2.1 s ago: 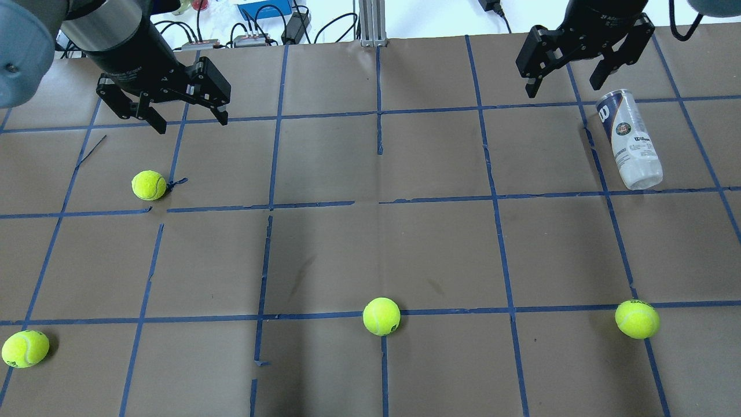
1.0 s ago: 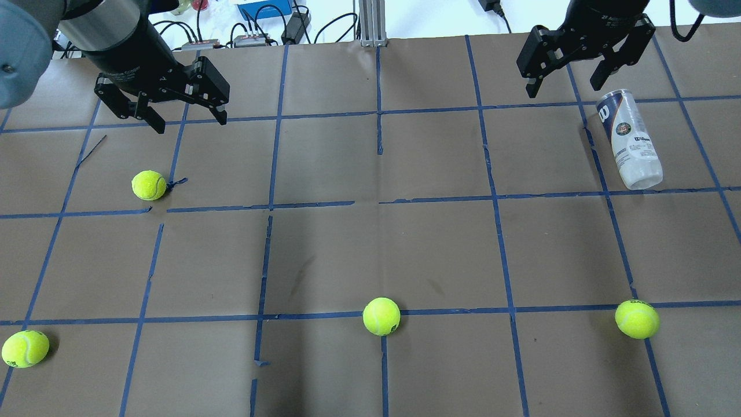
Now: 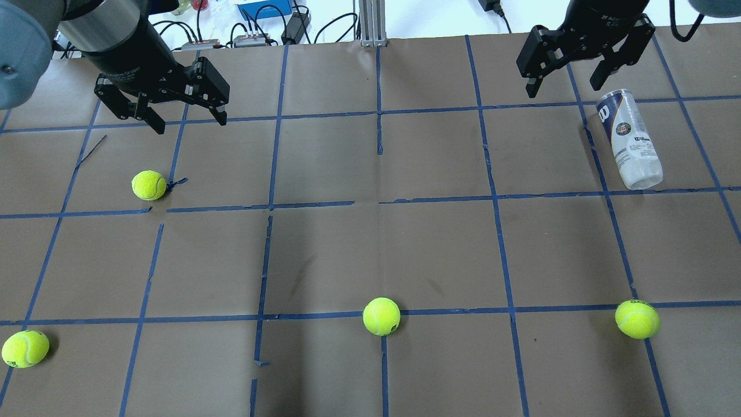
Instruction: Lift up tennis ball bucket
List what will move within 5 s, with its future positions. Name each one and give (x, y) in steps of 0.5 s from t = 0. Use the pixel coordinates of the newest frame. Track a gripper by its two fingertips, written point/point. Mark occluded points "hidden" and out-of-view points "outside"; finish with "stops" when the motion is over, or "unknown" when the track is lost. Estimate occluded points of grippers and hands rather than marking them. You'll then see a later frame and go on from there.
white and blue tennis ball can: (630, 139) (630, 139) (630, 139) (630, 139) (630, 139) (630, 139) (630, 139) (630, 139) (631, 139) (638, 130) (579, 110)
robot's right gripper: (532, 93)/(591, 86) (532, 92)/(591, 86) (533, 92)/(592, 85) (543, 87)/(603, 81) (576, 75)/(629, 71) (593, 78)/(640, 71) (602, 86)/(646, 79) (597, 104)/(637, 96) (602, 115)/(640, 108) (608, 103)/(635, 97) (552, 83)/(572, 71)

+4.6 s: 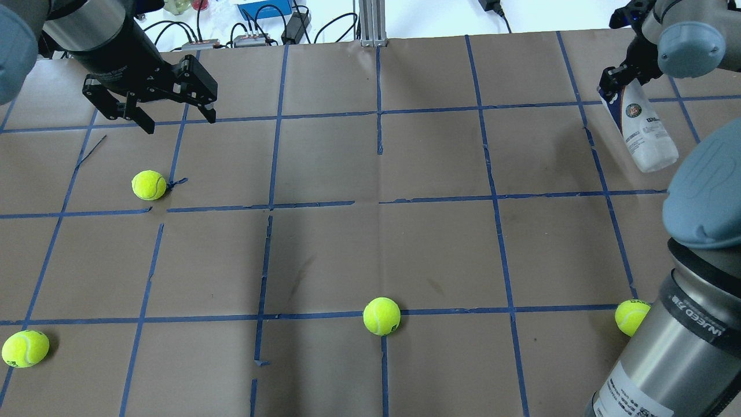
white and blue tennis ball can: (641, 125) (553, 105) (481, 120) (412, 140) (364, 156) (357, 166) (349, 175) stops
robot's left gripper: (154, 129)/(211, 119) (154, 128)/(211, 119) (153, 128)/(210, 118) (152, 128)/(209, 118) (150, 127)/(206, 117) (147, 126)/(204, 117) (137, 123)/(192, 115) (162, 149)/(205, 133) (227, 171)/(257, 152) (270, 173)/(293, 157) (293, 177)/(313, 158)
robot's right gripper: (607, 98)/(632, 90) (514, 83)/(532, 70) (400, 108)/(410, 90) (352, 138)/(356, 117) (326, 170)/(327, 149) (321, 187)/(321, 156) (333, 174)/(335, 135) (384, 139)/(396, 100) (449, 106)/(476, 69) (463, 110)/(503, 82) (498, 125)/(548, 107)

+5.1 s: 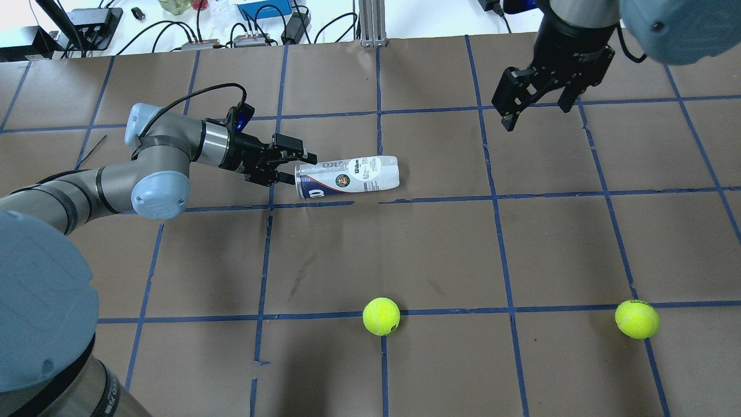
white and blue tennis ball can: (347, 177) (348, 176) (349, 166) (331, 126) (314, 107) (298, 101) (301, 104) (312, 113) stops
robot's left gripper: (295, 178)/(315, 159) (314, 174)/(324, 163) (329, 151)/(330, 149) (322, 108)/(323, 106) (301, 79)/(303, 78) (306, 84)/(309, 84) (324, 98)/(326, 99) (326, 103)/(329, 104) (325, 106)/(331, 108) (302, 87)/(336, 98) (256, 86)/(305, 99)
robot's right gripper: (506, 126)/(558, 109) (534, 125)/(592, 116) (533, 120)/(594, 114) stops

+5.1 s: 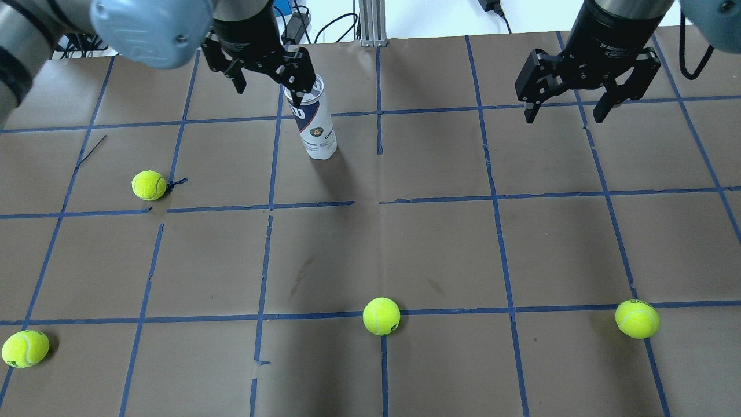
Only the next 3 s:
robot's left gripper: (244, 90)/(295, 102) (174, 114)/(232, 113) (171, 123)/(230, 115) stops

